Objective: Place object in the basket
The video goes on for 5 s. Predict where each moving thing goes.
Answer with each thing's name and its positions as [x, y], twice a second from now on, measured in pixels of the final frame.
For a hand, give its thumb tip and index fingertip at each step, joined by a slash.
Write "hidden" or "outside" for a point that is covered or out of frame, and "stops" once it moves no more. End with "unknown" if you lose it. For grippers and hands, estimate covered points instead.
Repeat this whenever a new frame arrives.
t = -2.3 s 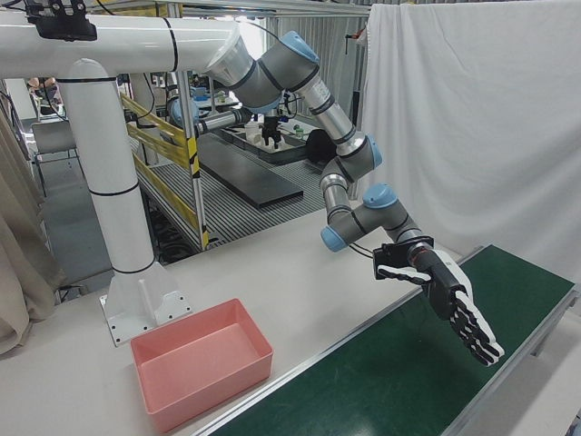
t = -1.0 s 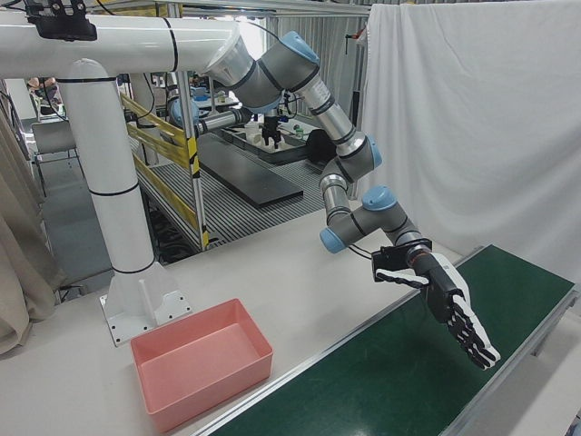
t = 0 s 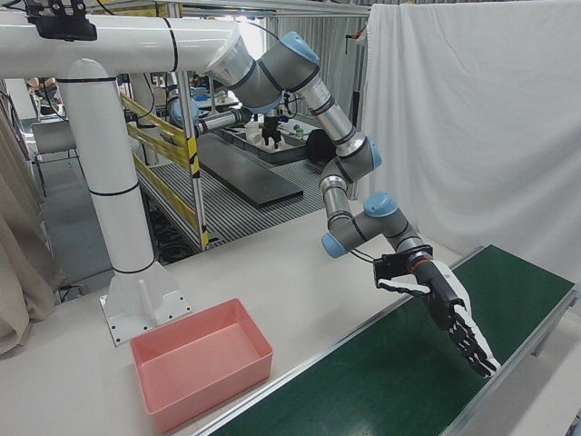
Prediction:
clear plastic bottle with red cap: hidden hidden hidden hidden hidden [229, 433] [253, 431] [275, 426] [292, 420] [309, 413] [325, 406]
five-fingered robot hand: [379, 282]/[499, 367] [379, 282]/[499, 367] [379, 282]/[499, 367] [377, 284]/[496, 369] [370, 291]/[486, 378] [364, 297]/[479, 384] [361, 299]/[478, 385] [356, 301]/[476, 389] [350, 306]/[470, 396] [343, 311]/[464, 404] [332, 316]/[453, 414]

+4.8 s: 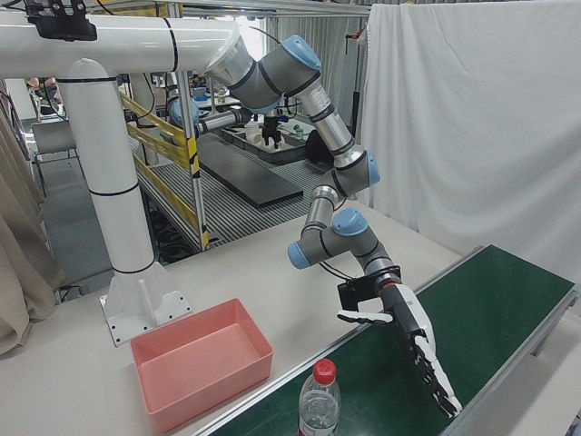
clear plastic bottle with red cap: [320, 409] [334, 401] [345, 391] [355, 377] [365, 363] [348, 327] [322, 289] [263, 282] [208, 280] [196, 321] [183, 362]
five-fingered robot hand: [339, 314]/[460, 409] [322, 320]/[441, 423] [316, 328]/[419, 418] [320, 338]/[395, 396] [324, 349]/[371, 373] [313, 320]/[347, 338] [294, 284]/[320, 303] [233, 272]/[253, 293] [180, 261]/[193, 286] [183, 257]/[190, 297] [185, 253]/[188, 308]

